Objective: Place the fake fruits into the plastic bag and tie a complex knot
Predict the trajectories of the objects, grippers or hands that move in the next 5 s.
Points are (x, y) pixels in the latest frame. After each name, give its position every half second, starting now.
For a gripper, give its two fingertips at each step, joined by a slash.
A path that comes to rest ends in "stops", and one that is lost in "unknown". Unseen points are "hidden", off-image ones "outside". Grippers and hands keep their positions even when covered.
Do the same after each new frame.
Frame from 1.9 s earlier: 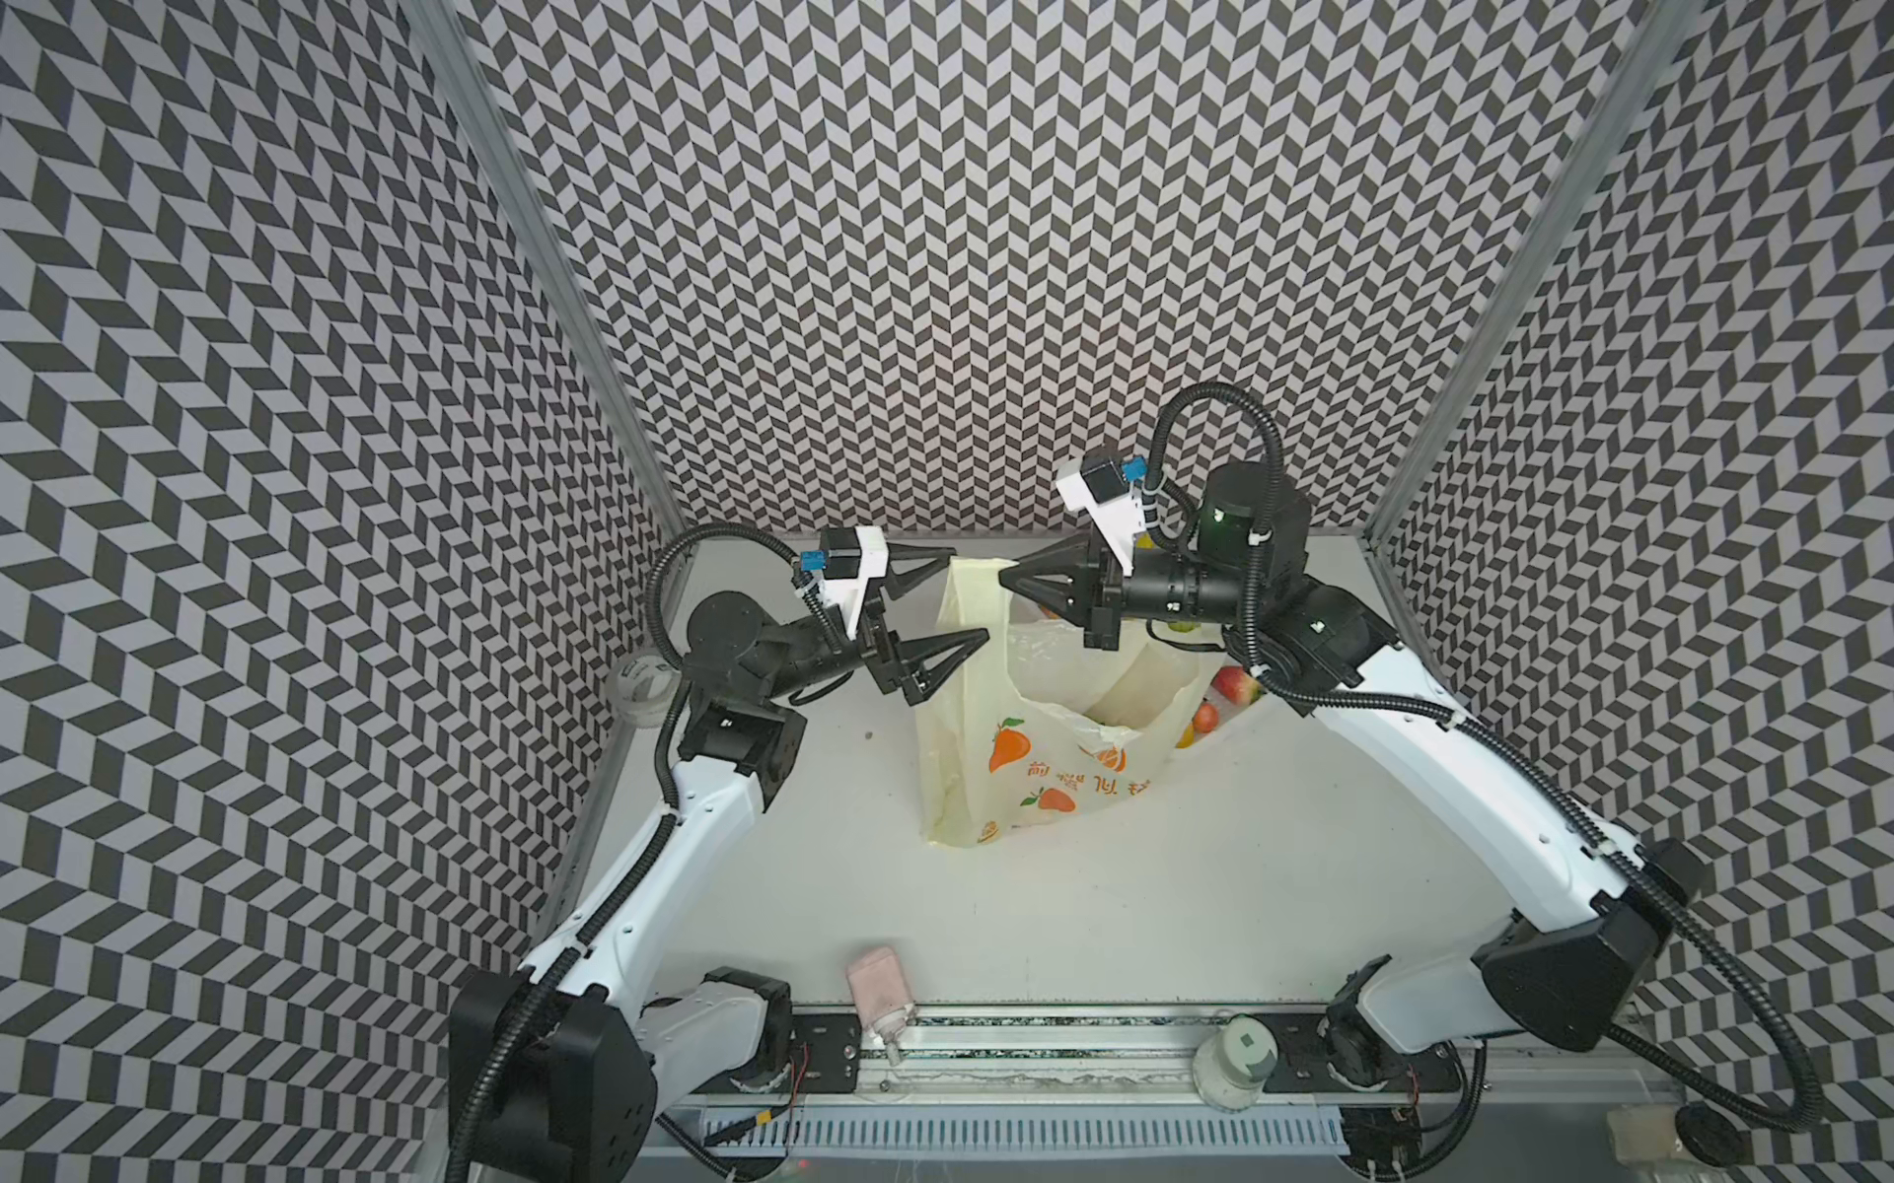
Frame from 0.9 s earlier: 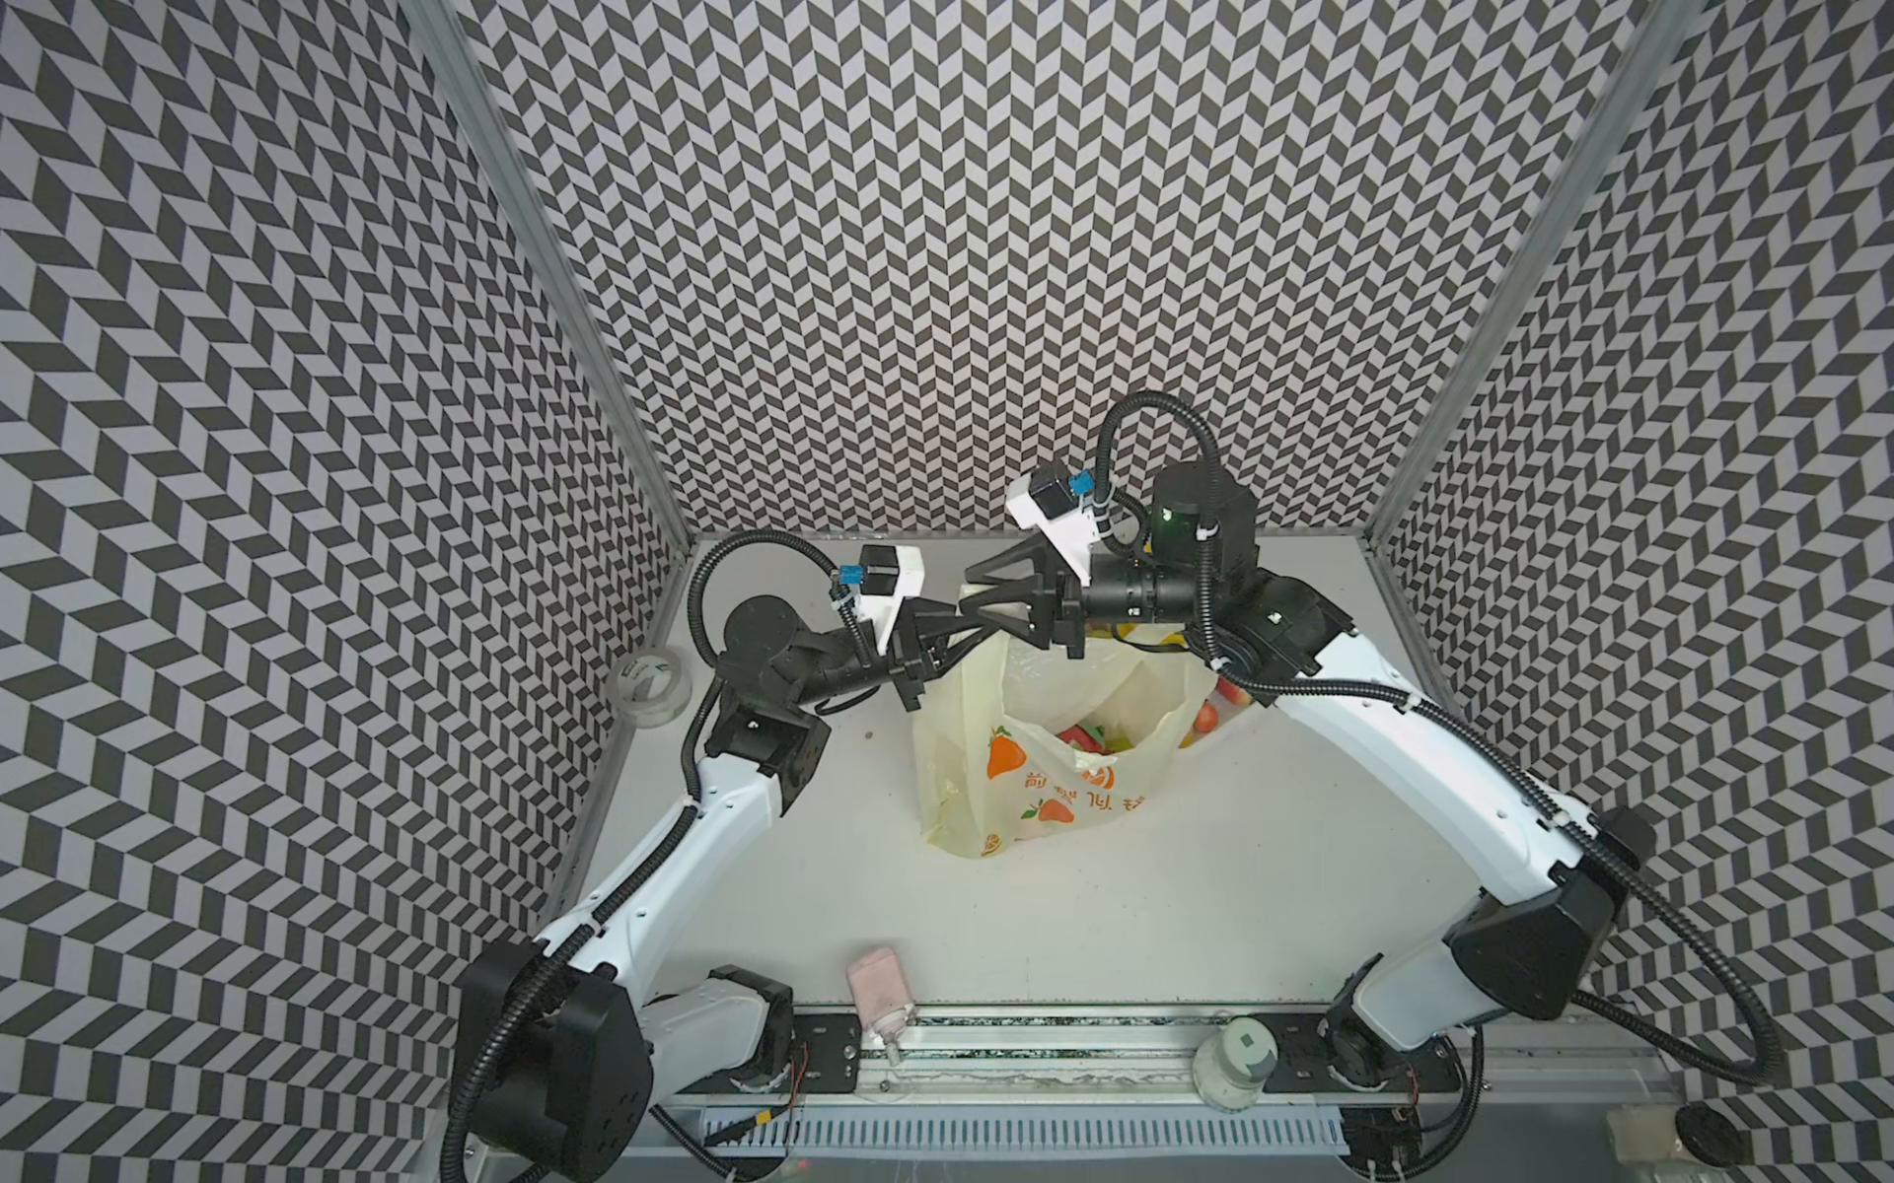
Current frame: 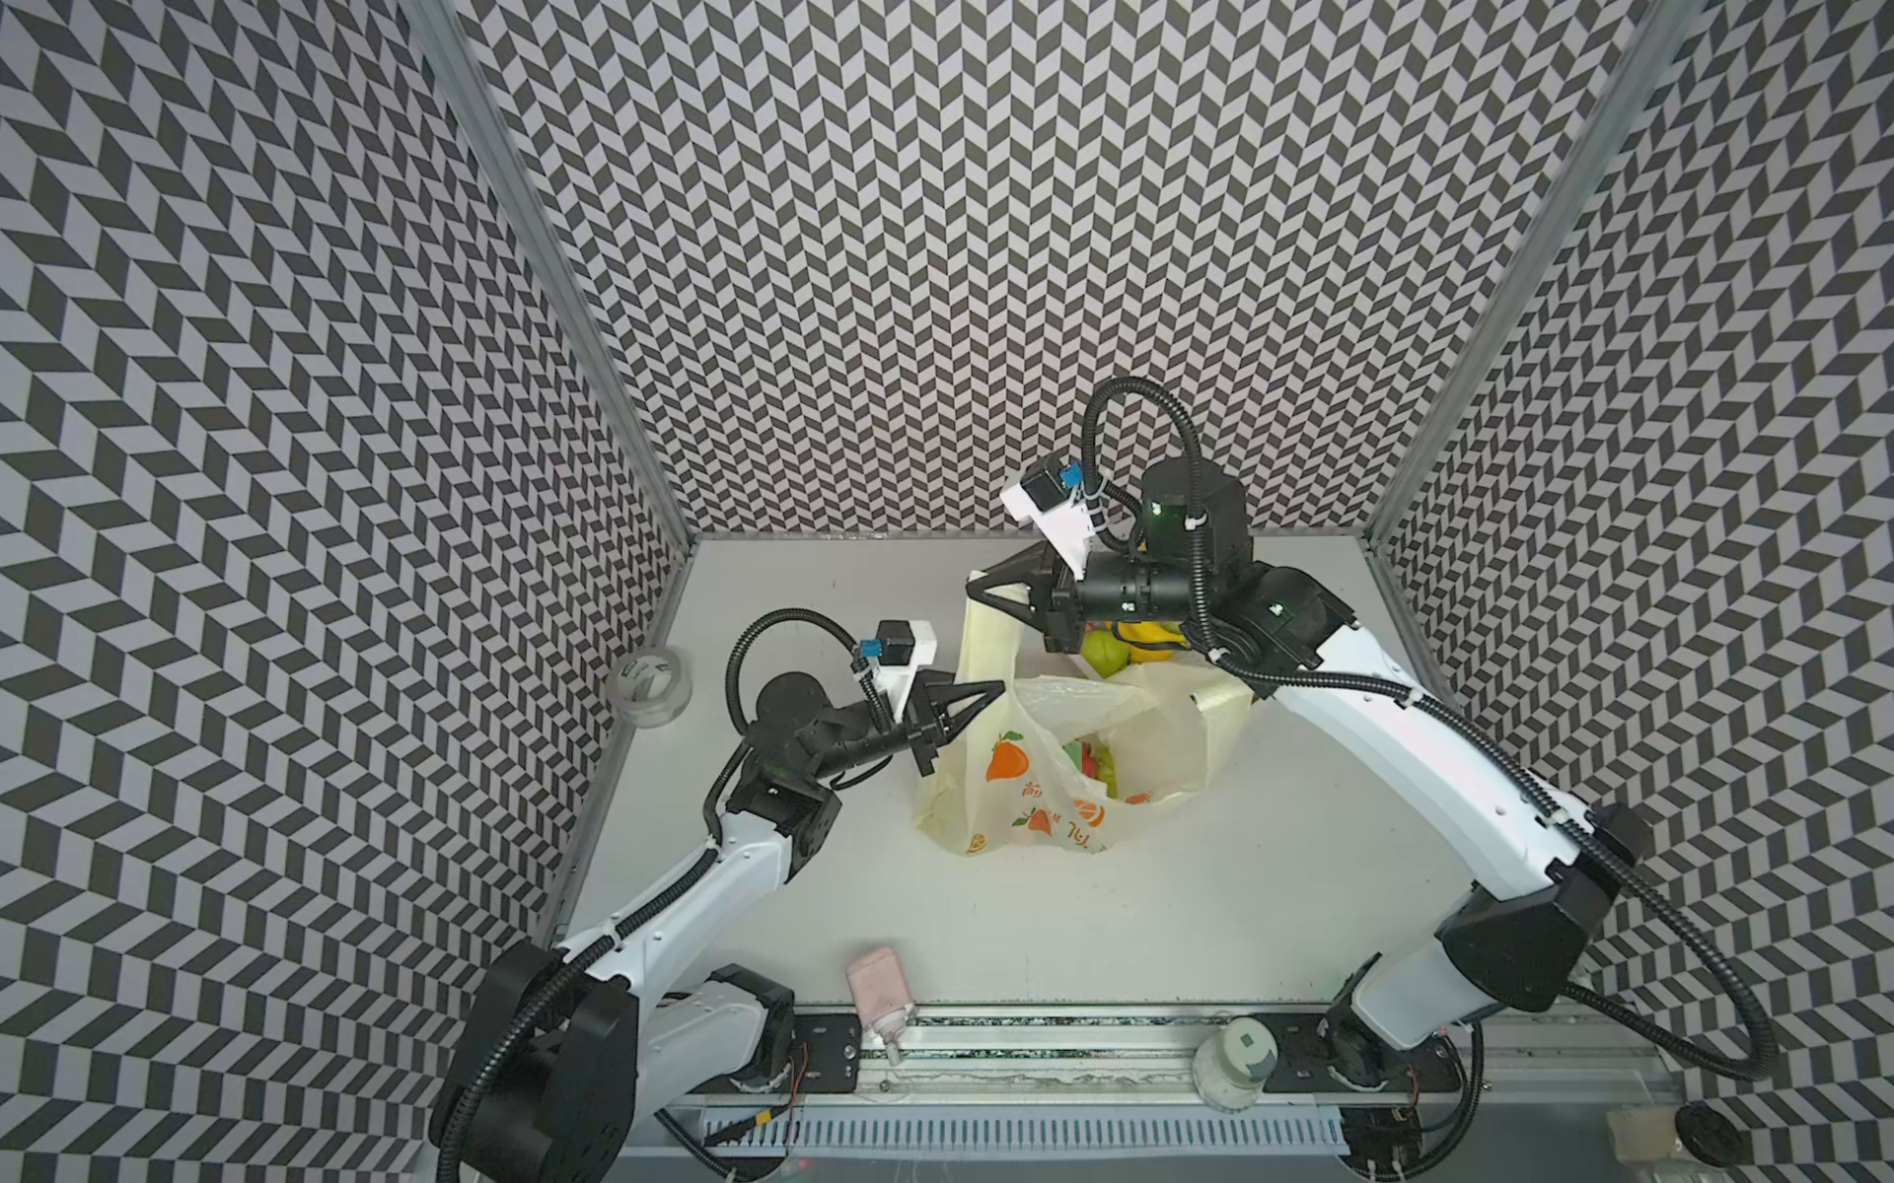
pale yellow plastic bag with orange print: (1062, 742) (1037, 748) stops
robot's left gripper: (1004, 685)/(1005, 686) (983, 670)/(984, 671) (982, 667)/(983, 668) (983, 669)/(984, 670) (984, 671)/(985, 672) (932, 634)/(952, 660) (943, 649)/(964, 708) (1043, 625)/(1065, 686) (1074, 656)/(1075, 658) (1084, 655)/(1085, 657) (1076, 639)/(1076, 641)
robot's right gripper: (971, 584)/(972, 582) (1103, 542)/(1130, 498) (1159, 787)/(1157, 689) (1108, 864)/(1089, 754) (1067, 788)/(1066, 781) (1057, 706)/(1057, 702) (1067, 674)/(1068, 672) (1072, 696)/(1073, 693) (1081, 711)/(1083, 684) (1103, 725)/(1099, 627) (1058, 725)/(1053, 691)

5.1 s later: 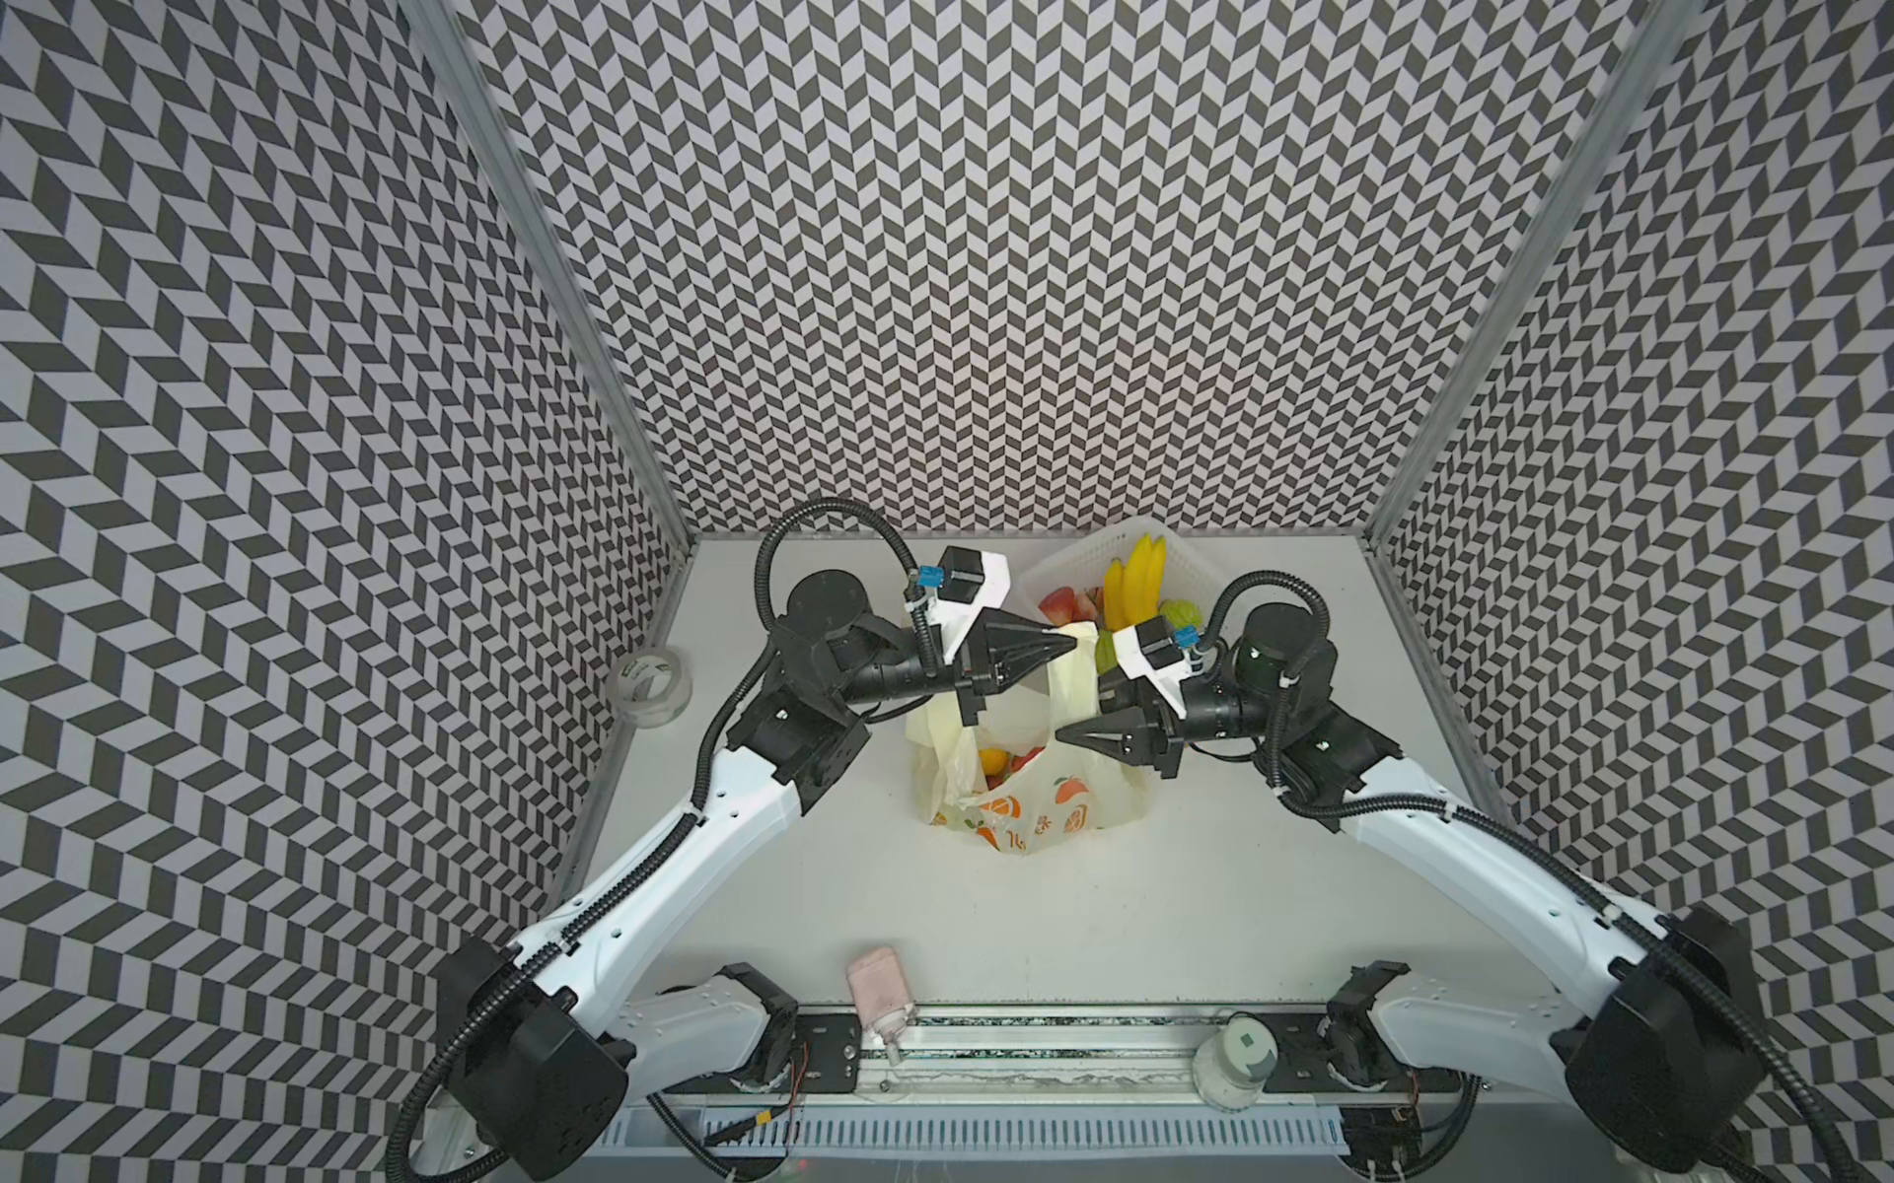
robot's left gripper: (1073, 635)/(1074, 636) (1065, 623)/(1065, 624) (951, 589)/(981, 653) (890, 656)/(944, 699) (870, 662)/(928, 701) (891, 671)/(931, 698) (936, 686)/(959, 706) (954, 677)/(955, 678) (940, 681)/(941, 682) (963, 709)/(963, 710) (990, 726)/(990, 728)
robot's right gripper: (1056, 734)/(1052, 708) (1050, 728)/(1049, 725) (1055, 719)/(1055, 716) (1062, 716)/(1062, 713) (1063, 717)/(1063, 714) (1063, 716)/(1063, 713) (1063, 713)/(1063, 710) (1078, 701)/(1078, 698) (1147, 670)/(1148, 669) (1142, 666)/(1143, 664) (1121, 677)/(1121, 674)

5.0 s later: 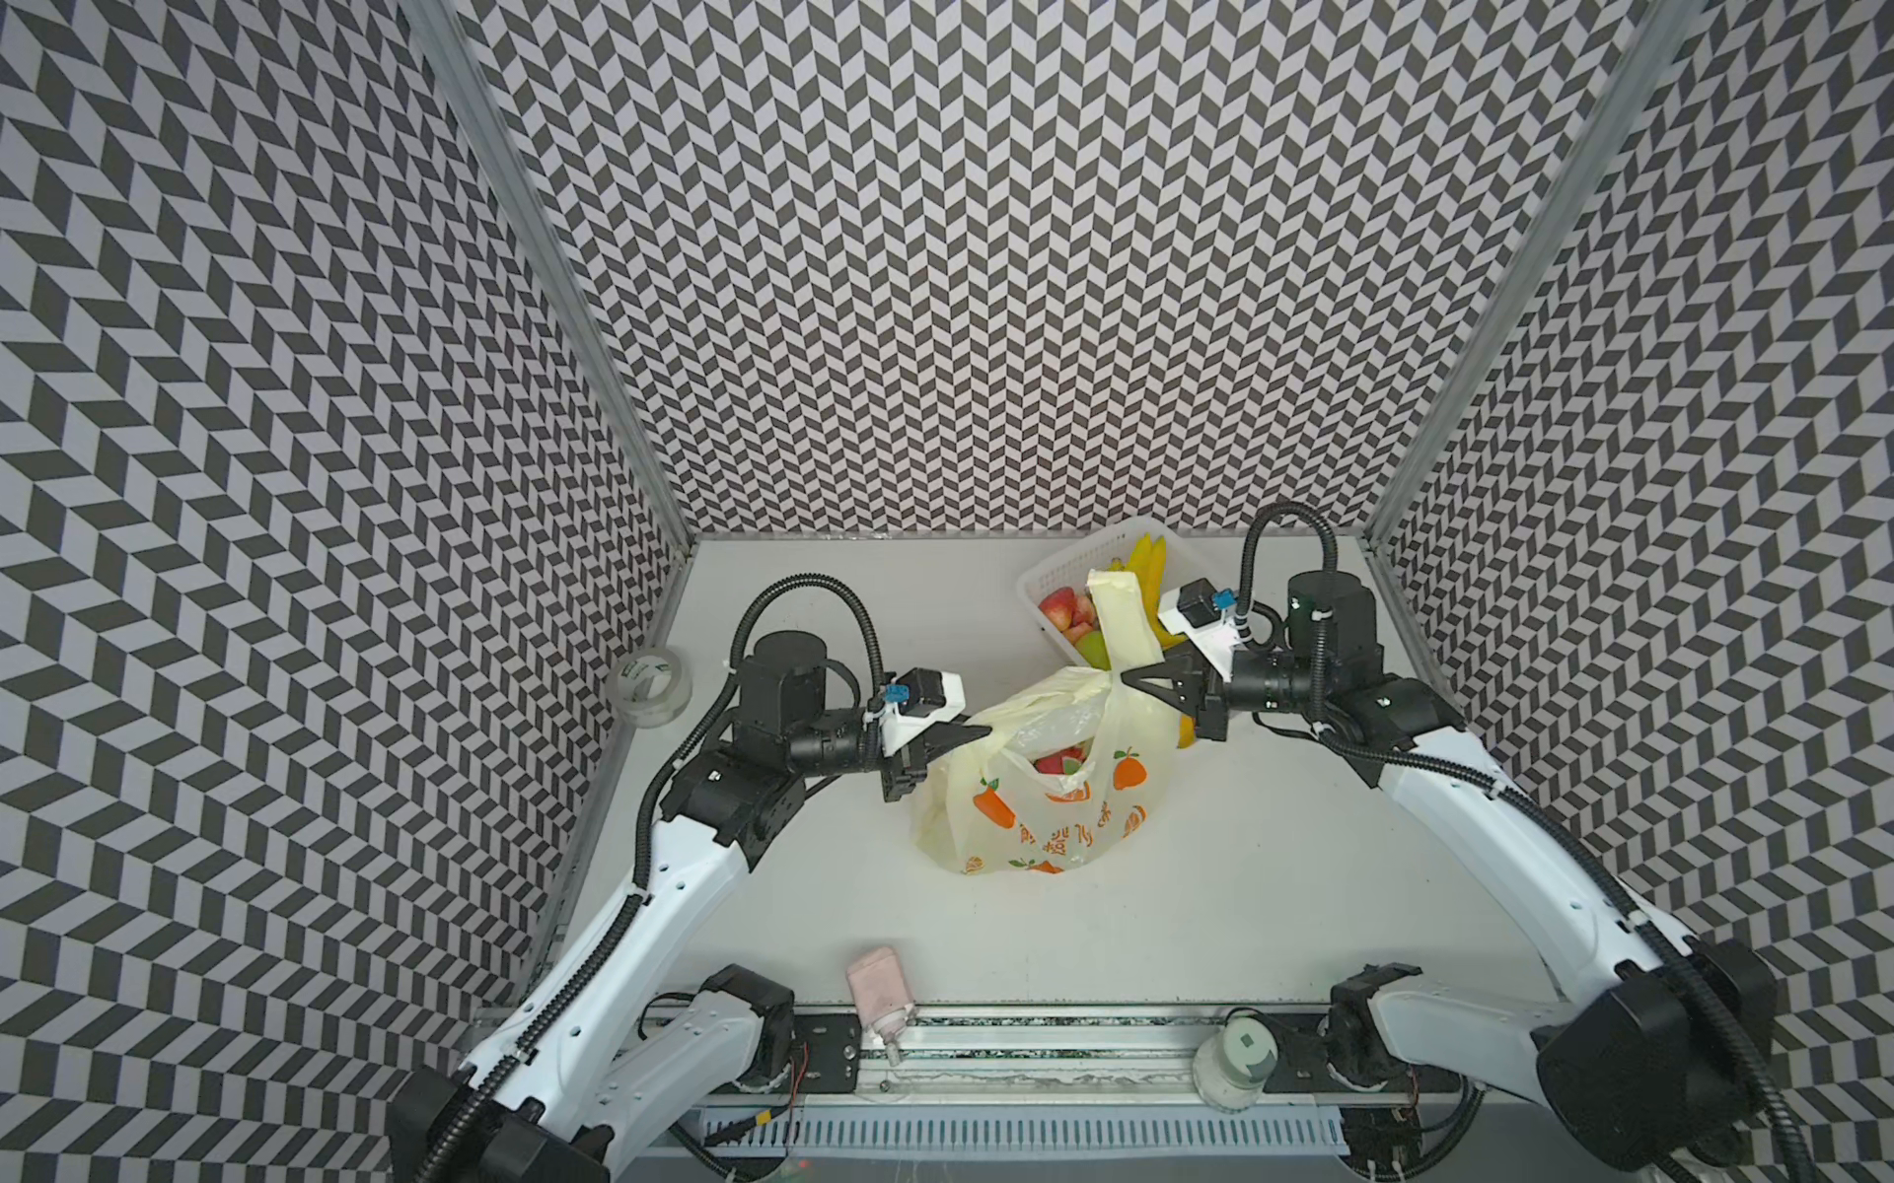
robot's left gripper: (989, 726)/(990, 728) (997, 728)/(997, 729) (1000, 727)/(1000, 729) (997, 724)/(998, 726) (993, 720)/(994, 722) (994, 721)/(994, 723) (994, 721)/(994, 723) (994, 721)/(994, 722) (980, 690)/(988, 725) (951, 620)/(968, 663) (1001, 584)/(1015, 616)
robot's right gripper: (1121, 677)/(1121, 674) (1091, 699)/(1091, 696) (1080, 715)/(1081, 695) (1077, 736)/(1081, 675) (1062, 730)/(1067, 656) (1049, 724)/(1053, 662) (1044, 719)/(1050, 662) (1043, 690)/(1043, 686) stops

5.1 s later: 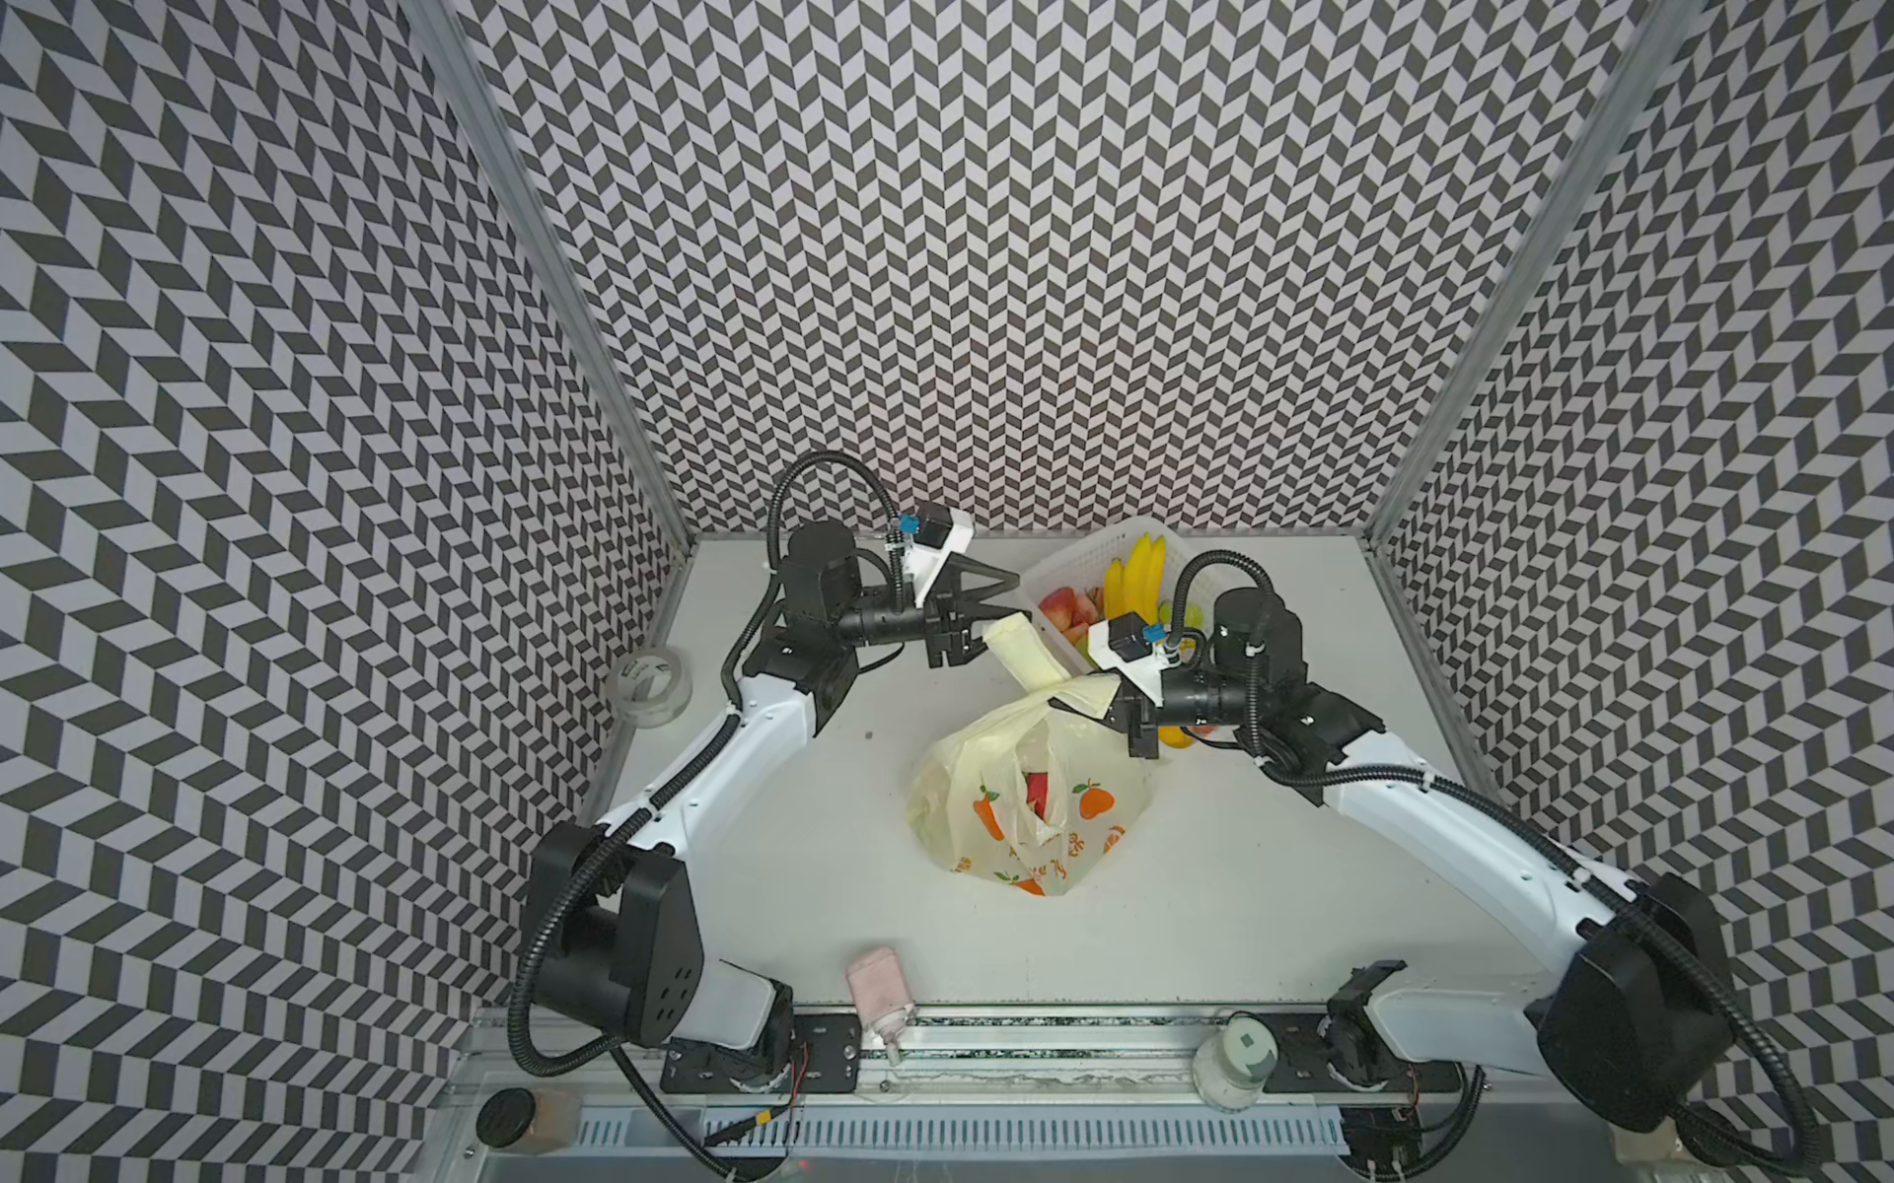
robot's left gripper: (1019, 581)/(1030, 616) (1047, 619)/(1047, 671) (1055, 641)/(1053, 710) (1055, 660)/(1061, 724) (1055, 686)/(1058, 708) (1056, 697)/(1056, 698) (1053, 691)/(1053, 693) (1053, 691)/(1053, 693) (1054, 693)/(1054, 695) (1049, 675)/(1052, 694) (966, 616)/(984, 654)
robot's right gripper: (1048, 701)/(1048, 698) (1051, 693)/(1051, 690) (1061, 684)/(1061, 681) (1062, 682)/(1062, 679) (1060, 682)/(1061, 679) (1083, 699)/(1092, 675) (1117, 720)/(1144, 638) (1078, 703)/(1109, 634) (1056, 699)/(1073, 662) (1058, 681)/(1059, 679) (1067, 674)/(1068, 672)

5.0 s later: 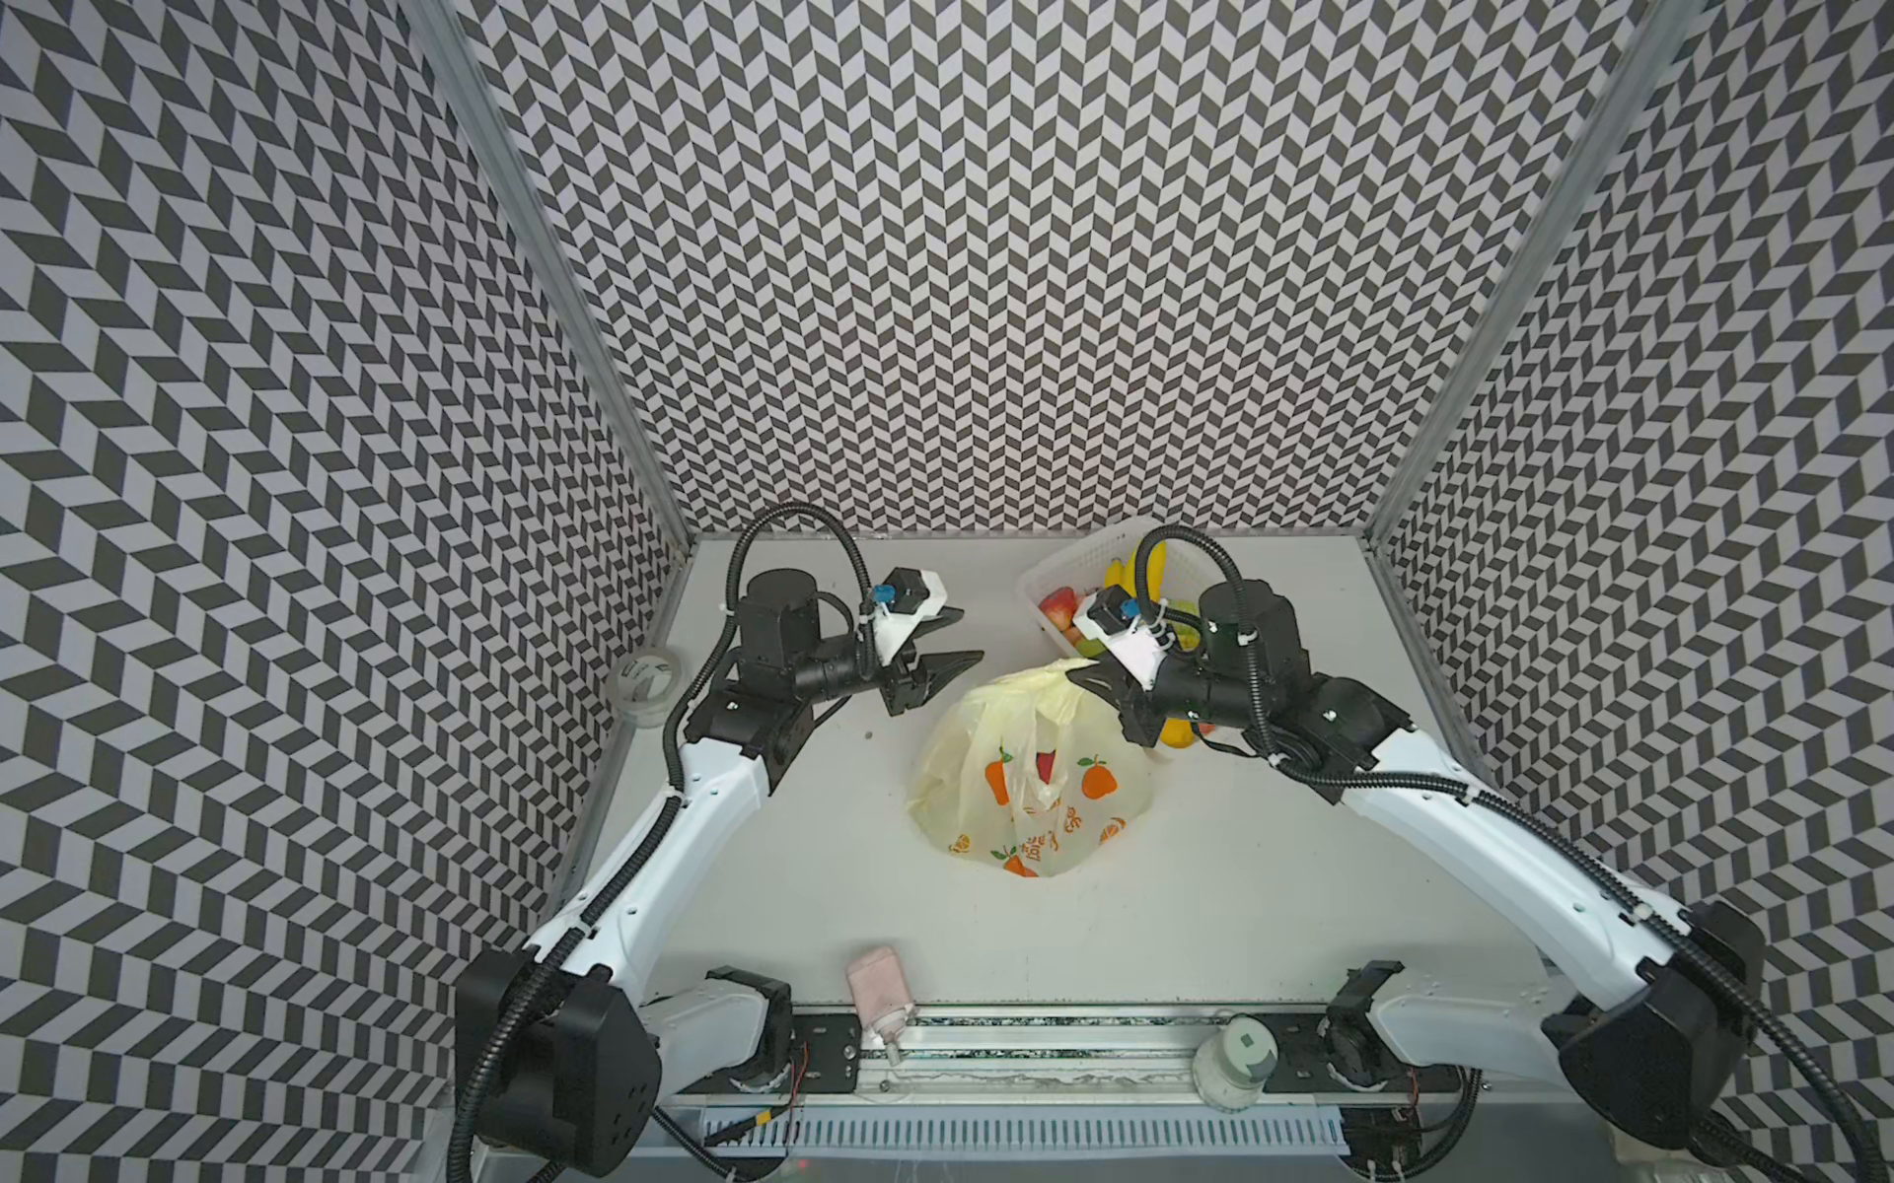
robot's left gripper: (966, 616)/(984, 654) (970, 636)/(989, 668) (957, 640)/(984, 686) (1015, 640)/(1038, 698) (1031, 662)/(1047, 708) (1043, 689)/(1044, 691) (1032, 680)/(1033, 681) (1033, 680)/(1034, 682) (1036, 682)/(1036, 684) (1007, 650)/(1025, 689) (1000, 686)/(1001, 688)

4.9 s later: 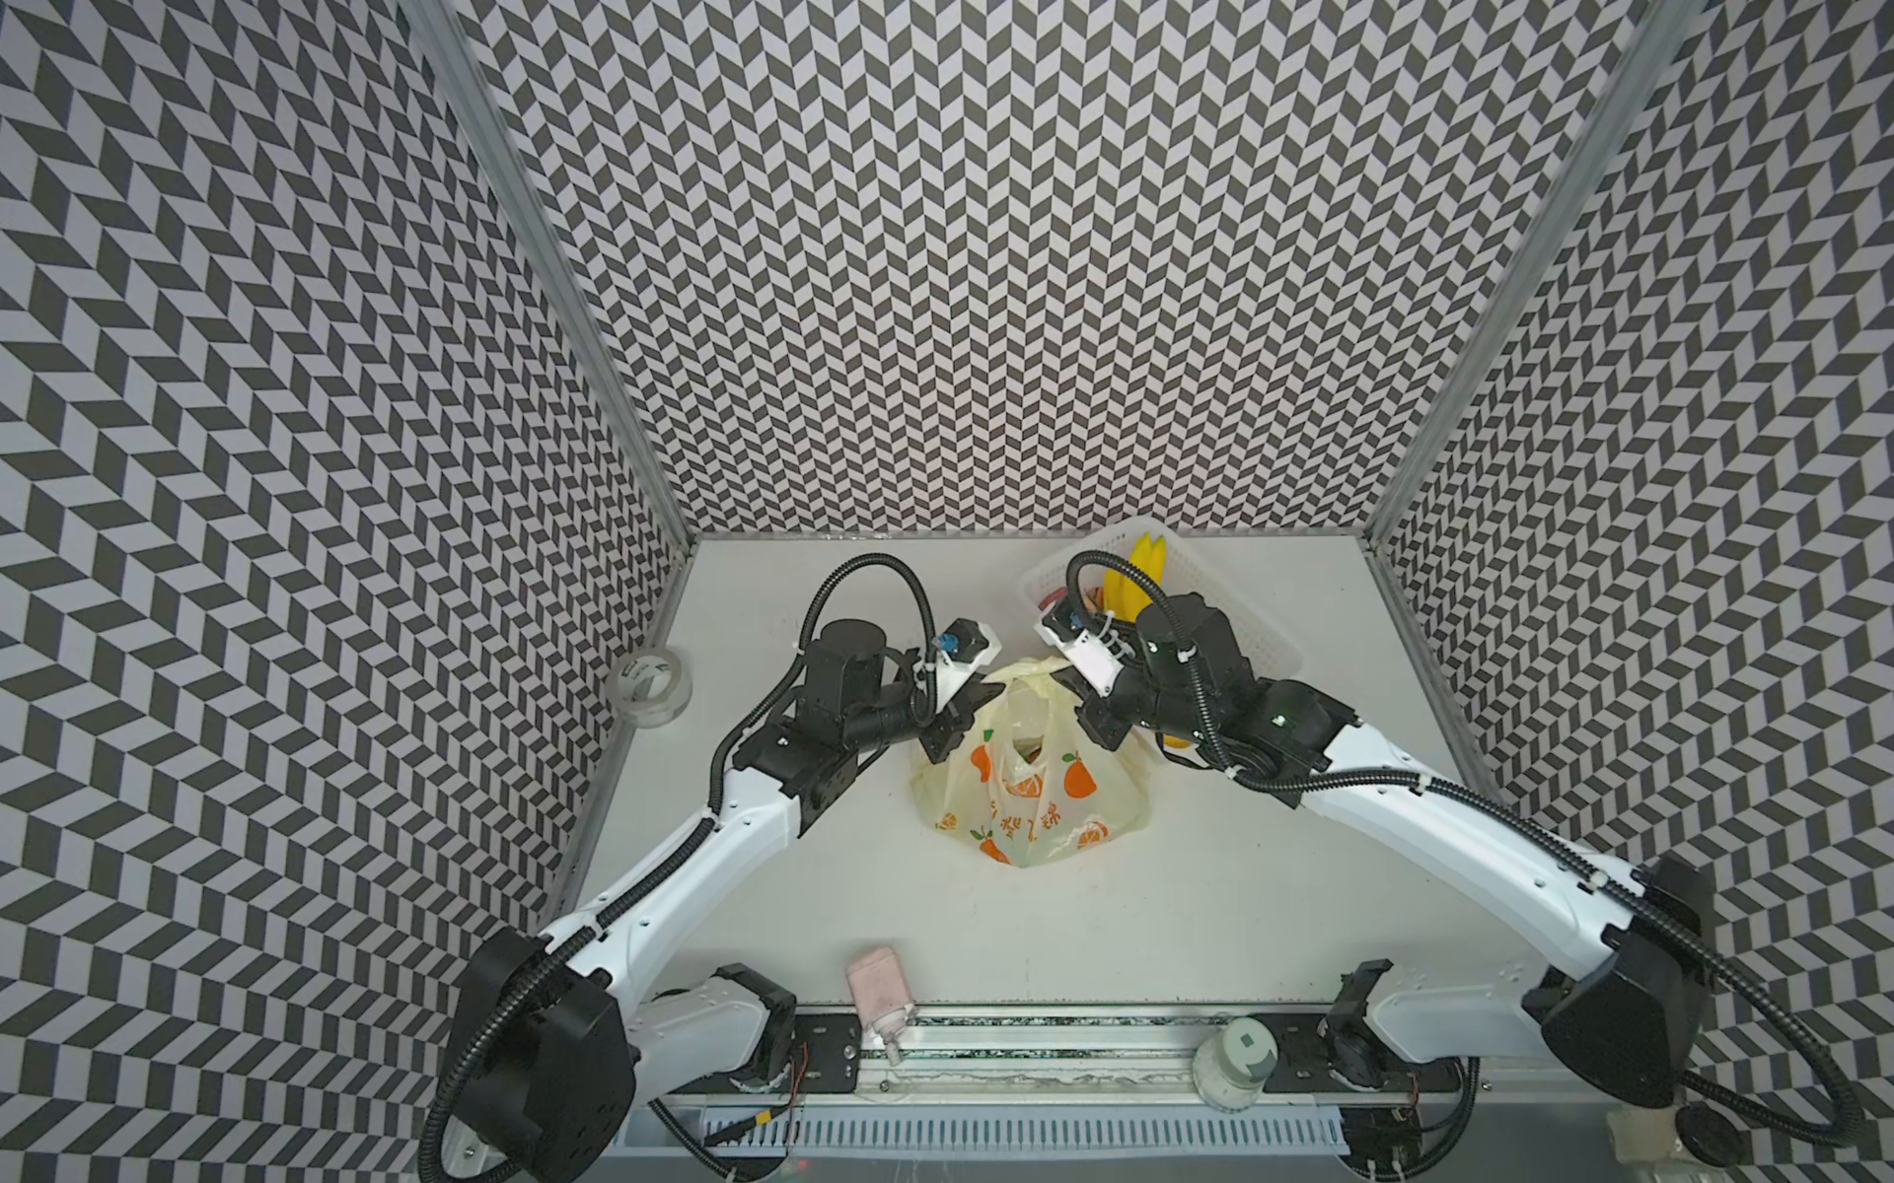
robot's left gripper: (1001, 683)/(1003, 687) (1004, 694)/(1005, 695) (1012, 694)/(1013, 695) (1020, 703)/(1020, 704) (1027, 701)/(1033, 712) (983, 686)/(1013, 729) (913, 640)/(945, 669) (967, 671)/(981, 676) (990, 683)/(999, 685) stops
robot's right gripper: (1054, 669)/(1056, 667) (1038, 669)/(1040, 667) (1015, 666)/(1017, 665) (1009, 672)/(1011, 670) (1010, 676)/(1011, 675) (1009, 685)/(1010, 683) (1010, 691)/(1012, 690) (1011, 692)/(1012, 690) (1011, 692)/(1012, 690) (1012, 693)/(1014, 691) (1015, 702)/(1035, 678)

